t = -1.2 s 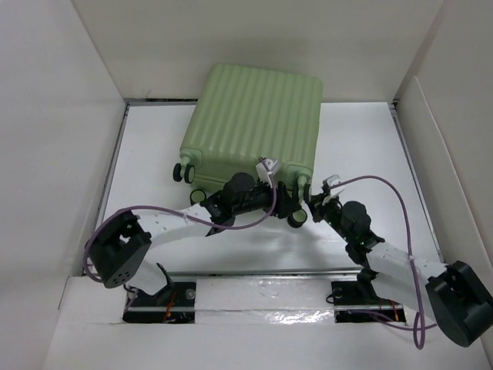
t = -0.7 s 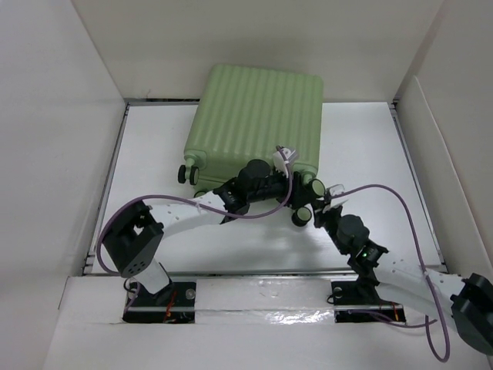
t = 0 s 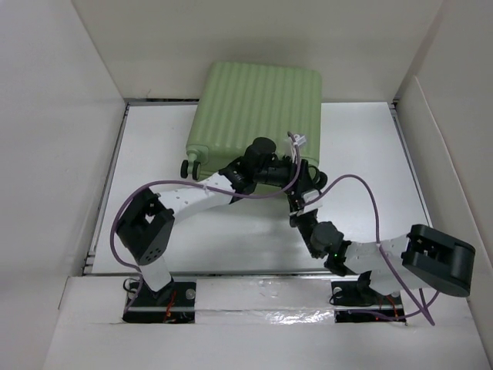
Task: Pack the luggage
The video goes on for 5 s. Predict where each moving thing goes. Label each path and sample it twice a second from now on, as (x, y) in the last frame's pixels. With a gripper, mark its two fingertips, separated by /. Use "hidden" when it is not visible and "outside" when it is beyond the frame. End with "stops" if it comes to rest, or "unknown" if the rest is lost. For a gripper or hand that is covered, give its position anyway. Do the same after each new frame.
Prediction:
green ribbed hard-shell suitcase: (256, 129) (257, 129) (257, 129) (257, 129) (262, 129) (272, 129) (280, 131) (282, 135) (280, 134) stops
robot's left gripper: (313, 186)/(322, 192) (272, 154)/(287, 159) (193, 168)/(220, 163) (181, 180)/(212, 177) (190, 172)/(206, 172) (220, 176)/(232, 174) (249, 186)/(260, 184) (240, 191)/(252, 189) (243, 190)/(255, 188) stops
robot's right gripper: (285, 196)/(285, 196) (269, 212)/(269, 212) (281, 211)/(292, 204) (284, 218)/(296, 210) (284, 216)/(296, 209) (304, 206)/(305, 206) (320, 188)/(332, 186) (322, 191)/(337, 187) (319, 191)/(328, 189) (323, 178)/(327, 177) (317, 178)/(317, 178)

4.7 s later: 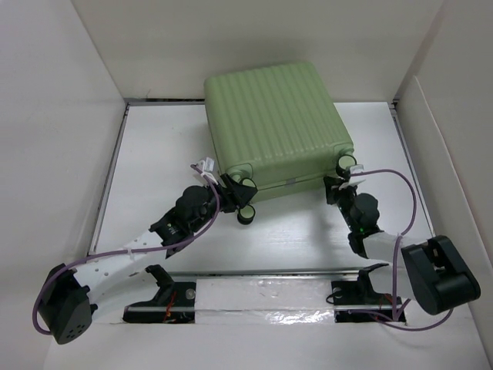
robot's left gripper: (245, 191)/(256, 189) (247, 191)/(258, 189) (255, 195)/(265, 192) (234, 183)/(244, 178) (227, 194)/(246, 190) (202, 187)/(212, 185) (210, 213)/(215, 212) (217, 209)/(227, 208) (222, 201)/(227, 201) (221, 199)/(223, 199) (217, 191)/(220, 191)
robot's right gripper: (324, 176)/(324, 176) (301, 184)/(301, 184) (236, 205)/(236, 205) (212, 194)/(213, 193) (235, 235)/(249, 220) (222, 209)/(243, 191) (215, 196)/(234, 184) (219, 191)/(235, 182) (219, 191)/(235, 182) (225, 193)/(241, 183) (234, 203)/(247, 192)

